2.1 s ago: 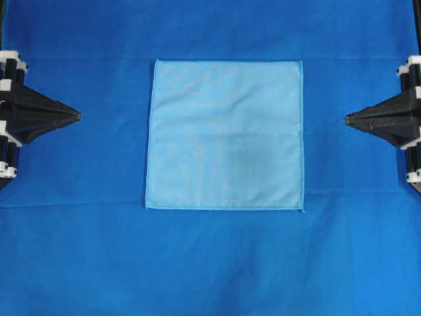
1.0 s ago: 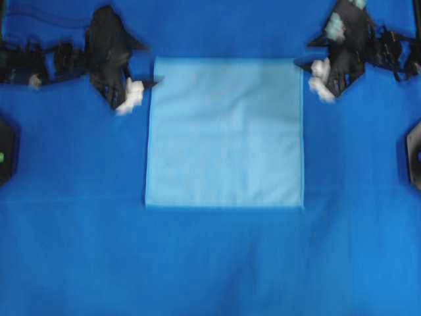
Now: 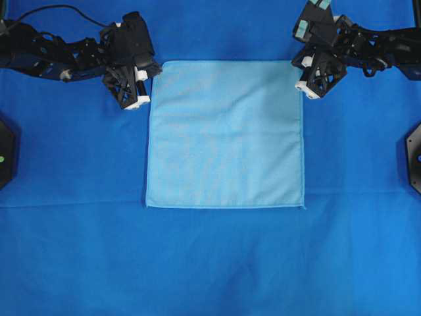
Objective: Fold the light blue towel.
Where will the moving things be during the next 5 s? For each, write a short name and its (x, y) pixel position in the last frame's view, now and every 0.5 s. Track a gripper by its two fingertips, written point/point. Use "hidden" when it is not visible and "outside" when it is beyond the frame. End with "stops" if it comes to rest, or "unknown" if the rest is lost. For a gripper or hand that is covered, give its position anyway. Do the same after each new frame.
light blue towel: (226, 135) (226, 129) (226, 130) (226, 152) (225, 166) (226, 168) (226, 169) (226, 169) (226, 168) (227, 164) (226, 152)
robot's left gripper: (158, 65)/(160, 71) (160, 60)/(162, 65) (160, 65)/(161, 70) (160, 127)/(160, 132) (158, 191)/(157, 196) (158, 192)/(157, 201) (160, 166)/(156, 199) (165, 123)/(167, 154) (159, 111)/(162, 139) (157, 131)/(157, 136) (160, 127)/(160, 132)
robot's right gripper: (291, 64)/(297, 55) (292, 57)/(297, 47) (292, 61)/(298, 51) (289, 125)/(292, 114) (289, 181)/(290, 169) (289, 185)/(290, 173) (291, 194)/(292, 155) (286, 144)/(296, 110) (285, 141)/(297, 109) (290, 131)/(294, 120) (290, 127)/(294, 117)

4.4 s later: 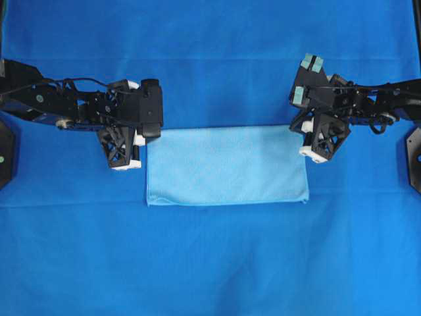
light blue towel: (227, 166) (227, 154) (226, 142) (226, 130) (225, 122) (225, 114) (231, 112) (247, 119) (262, 126) (253, 124) (244, 122)
robot's left gripper: (158, 128)/(158, 138) (159, 130)/(159, 135) (158, 114)/(158, 120) (154, 112)/(154, 118) (182, 168)/(180, 174) (219, 190)/(217, 196) (242, 194)/(240, 200) (300, 205)/(298, 211) (250, 199)/(249, 204) (222, 193)/(220, 198) (225, 182)/(219, 204)
robot's right gripper: (289, 132)/(294, 118) (289, 129)/(293, 119) (298, 117)/(302, 106) (303, 114)/(306, 101) (281, 57)/(286, 45) (231, 21)/(236, 9) (237, 26)/(242, 14) (280, 36)/(286, 24) (245, 39)/(250, 28) (224, 39)/(229, 28) (219, 47)/(230, 21)

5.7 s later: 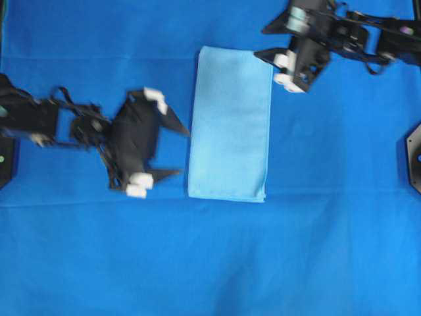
light blue towel: (231, 124) (231, 124) (231, 124) (231, 124) (231, 124) (231, 124) (230, 123) (232, 120) (233, 117) (234, 120) (233, 138)
robot's left gripper: (195, 135)/(187, 179) (139, 83)/(141, 129) (126, 85)/(129, 129) (133, 83)/(136, 127) (178, 37)/(190, 75) (198, 27)/(212, 59) (200, 34)/(209, 57) (205, 48)/(207, 54) (206, 36)/(208, 42) (207, 43)/(209, 49) (201, 117)/(202, 123)
robot's right gripper: (248, 58)/(262, 21) (304, 86)/(318, 47) (313, 98)/(326, 61) (309, 96)/(322, 60) (276, 66)/(293, 34) (259, 63)/(276, 34) (257, 63)/(272, 37) (261, 57)/(267, 47) (265, 45)/(272, 34) (264, 54)/(270, 43) (264, 116)/(268, 103)

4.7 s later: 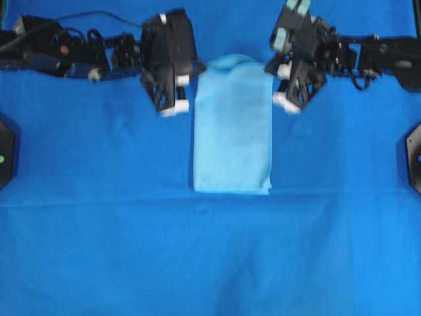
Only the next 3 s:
light blue towel: (234, 125) (233, 146) (233, 154) stops
robot's left gripper: (208, 66)/(209, 72) (202, 148)/(201, 154) (201, 179)/(200, 186) (203, 165)/(200, 192) (202, 158)/(197, 194) (155, 124)/(150, 167) (81, 108)/(76, 151)
robot's right gripper: (261, 74)/(267, 63) (266, 141)/(269, 129) (268, 173)/(270, 159) (261, 180)/(266, 153) (257, 188)/(264, 150) (292, 168)/(296, 122) (350, 155)/(350, 108)

